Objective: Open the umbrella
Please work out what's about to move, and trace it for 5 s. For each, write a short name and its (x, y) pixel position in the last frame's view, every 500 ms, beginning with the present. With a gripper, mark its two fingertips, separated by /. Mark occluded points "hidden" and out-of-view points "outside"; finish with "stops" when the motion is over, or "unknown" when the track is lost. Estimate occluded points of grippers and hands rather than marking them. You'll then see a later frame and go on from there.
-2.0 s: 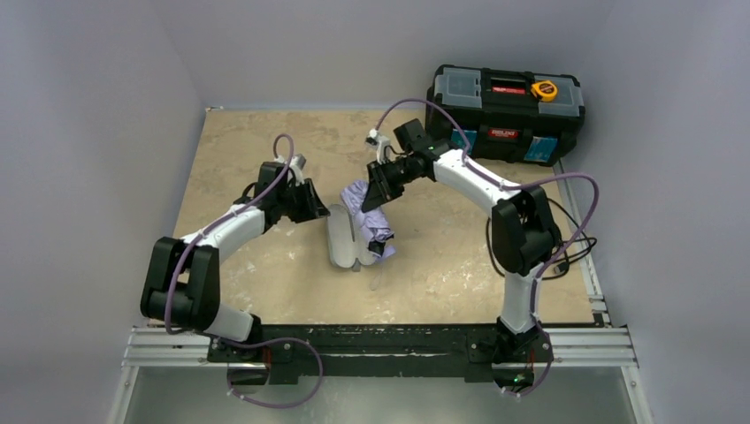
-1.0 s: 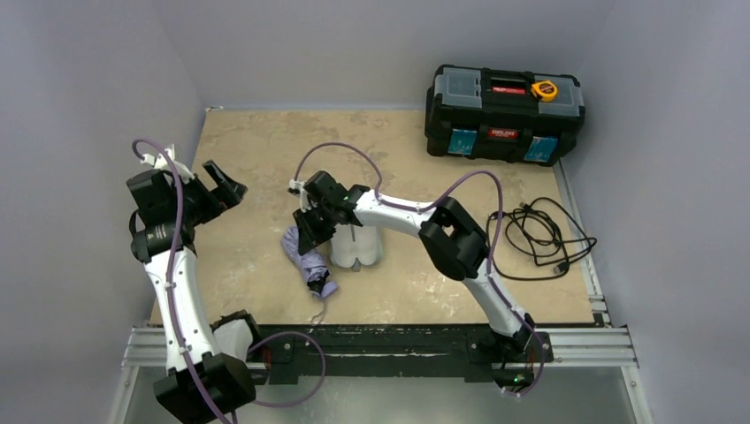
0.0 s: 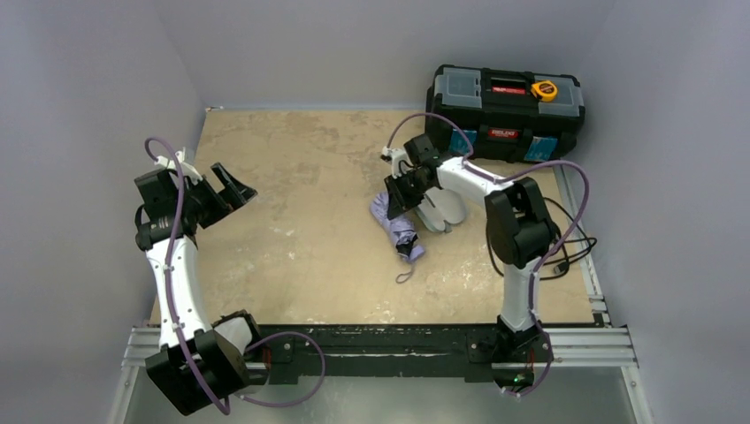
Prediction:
lavender folding umbrella: (397, 227) (344, 228) (333, 228) (333, 228) (338, 227) (347, 224) (347, 247) (351, 259) (349, 266) (346, 262) (341, 256)
robot's left gripper: (229, 207)/(254, 192) (226, 203)/(255, 195) (229, 201)/(258, 196) (228, 205)/(257, 198) (228, 192)/(258, 191) (240, 188)/(267, 199) (291, 230)/(298, 257) (327, 254)/(326, 270) (343, 253)/(341, 272) (343, 255)/(343, 255) (337, 245)/(337, 245)
robot's right gripper: (389, 216)/(391, 215) (332, 238)/(343, 217) (361, 242)/(370, 214) (331, 254)/(339, 228) (341, 232)/(349, 215) (355, 234)/(356, 229) (359, 261)/(360, 258) (361, 274)/(361, 272) (356, 279)/(357, 277) (354, 275)/(354, 271) (352, 270)/(351, 266)

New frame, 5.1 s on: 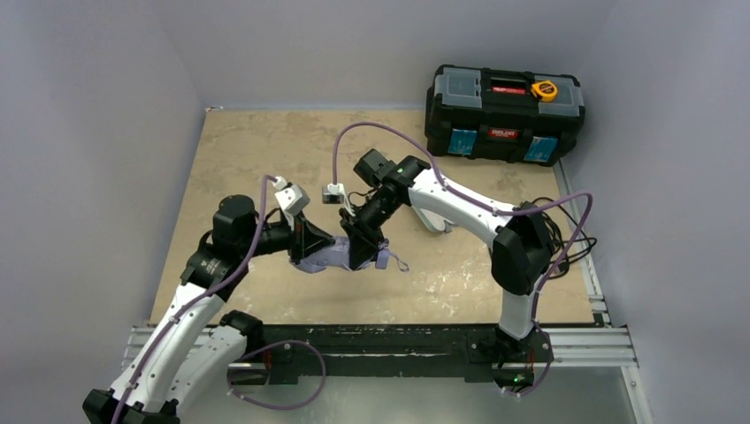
lavender folding umbrella: (340, 254) (343, 275) (348, 265) (346, 265) (346, 265) (346, 265) (348, 266) (351, 267) (351, 266) (350, 272) (348, 274)
robot's left gripper: (333, 239)/(333, 239) (318, 217)/(320, 218) (314, 242)/(321, 267) (342, 253)/(344, 268) (341, 250)/(342, 254) (344, 254)/(344, 254) (333, 237)/(333, 237) (321, 233)/(330, 253) (339, 247)/(343, 269) (320, 252)/(327, 273) (331, 253)/(336, 271)
robot's right gripper: (351, 268)/(350, 263) (360, 286)/(359, 281) (363, 281)/(362, 278) (353, 277)/(354, 275) (353, 277)/(354, 274) (355, 279)/(355, 276) (362, 276)/(360, 272) (368, 281)/(366, 277) (360, 277)/(359, 273) (363, 280)/(364, 267) (383, 277)/(384, 264)

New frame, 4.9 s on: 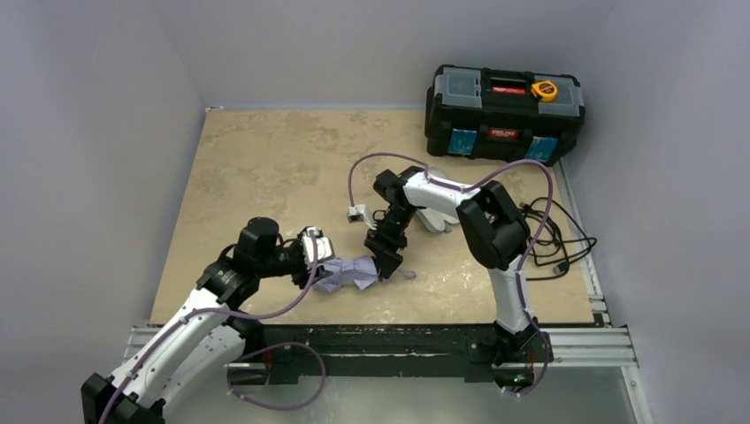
lavender folding umbrella: (348, 274) (349, 274) (349, 274) (348, 277) (347, 277) (347, 271) (347, 267) (344, 264) stops
robot's left gripper: (328, 252)/(333, 272) (340, 260)/(343, 276) (344, 262)/(346, 272) (345, 261)/(346, 266) (349, 263)/(349, 268) (346, 257)/(346, 257) (342, 252)/(342, 252) (329, 233)/(341, 256) (302, 229)/(312, 233) (302, 243)/(321, 240) (308, 242)/(323, 240)
robot's right gripper: (385, 277)/(386, 263) (373, 273)/(374, 266) (371, 273)/(372, 273) (372, 277)/(372, 277) (372, 279)/(372, 278) (369, 278)/(369, 277) (368, 279)/(368, 279) (367, 274)/(368, 262) (347, 248)/(352, 233) (329, 259)/(334, 242) (335, 261)/(340, 247)

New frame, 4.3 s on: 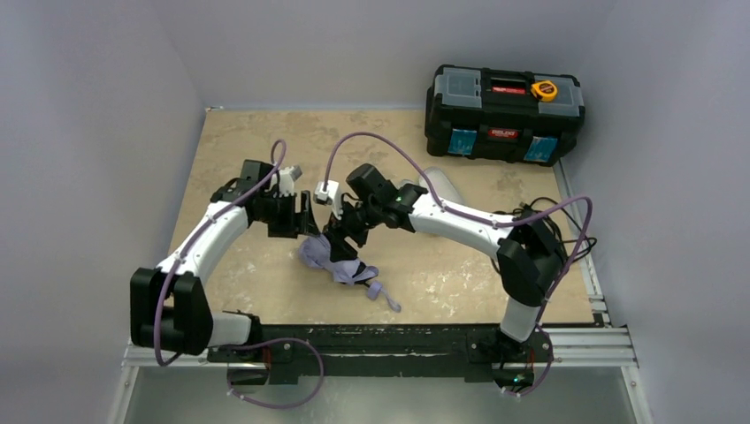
lavender folding umbrella: (340, 262) (340, 261) (341, 259) (341, 258) (341, 258) (341, 258) (350, 251) (352, 257) stops
robot's left gripper: (299, 236)/(319, 235) (305, 242)/(322, 240) (309, 241)/(321, 241) (310, 240)/(320, 239) (310, 240)/(320, 239) (311, 240)/(319, 239) (287, 228)/(313, 227) (321, 243)/(323, 270) (331, 242)/(329, 259) (335, 245)/(335, 245) (333, 251)/(333, 251)
robot's right gripper: (332, 258)/(337, 239) (330, 261)/(335, 245) (337, 259)/(340, 250) (340, 250)/(340, 250) (338, 252)/(339, 249) (337, 248)/(337, 248) (346, 240)/(346, 240) (344, 249)/(344, 249) (344, 249)/(344, 249) (348, 241)/(348, 241) (358, 229)/(358, 229)

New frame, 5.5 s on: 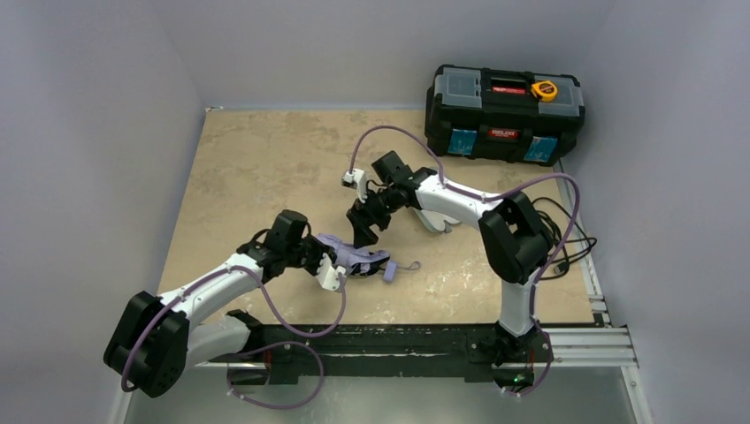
lavender folding umbrella: (352, 257) (352, 257) (352, 257) (352, 256) (352, 255) (349, 252) (346, 248) (366, 242) (396, 275) (409, 290) (403, 272)
robot's left gripper: (333, 252)/(333, 252) (333, 252)/(333, 252) (333, 252)/(333, 252) (333, 253)/(333, 253) (332, 253)/(332, 253) (331, 258)/(331, 258) (322, 253)/(322, 253) (303, 245)/(306, 264) (296, 242)/(308, 267) (324, 229)/(339, 253) (366, 239)/(383, 258)
robot's right gripper: (355, 247)/(363, 229) (345, 250)/(347, 245) (345, 249)/(347, 245) (347, 245)/(348, 242) (344, 245)/(344, 245) (353, 233)/(353, 233) (357, 225)/(357, 225) (360, 198)/(360, 198) (362, 198)/(362, 198) (374, 168)/(374, 168) (357, 141)/(357, 141)

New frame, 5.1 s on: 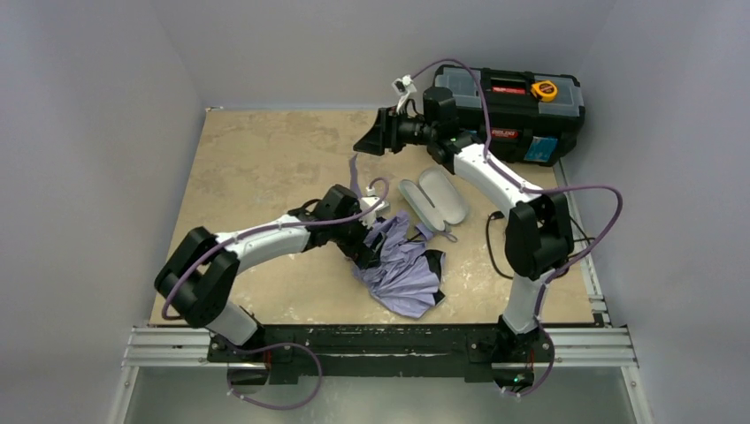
lavender folding umbrella: (400, 265) (378, 267) (319, 259) (313, 257) (310, 254) (337, 196) (357, 170) (366, 176) (352, 239) (333, 194) (305, 155)
robot's left gripper: (361, 244)/(380, 264) (353, 244)/(353, 244) (307, 204)/(313, 240) (316, 232)/(324, 260) (312, 245)/(312, 246) (336, 179)/(337, 180) (354, 165)/(355, 166) (364, 167)/(364, 168) (342, 243)/(343, 244) (319, 199)/(320, 200) (288, 155)/(288, 156)
robot's right gripper: (355, 146)/(365, 142) (388, 132)/(405, 124) (407, 174)/(426, 153) (410, 187)/(422, 163) (411, 188)/(422, 164) (398, 147)/(417, 135) (368, 126)/(379, 116) (357, 114)/(359, 112) outside (418, 28)/(441, 2) (382, 165)/(389, 131)

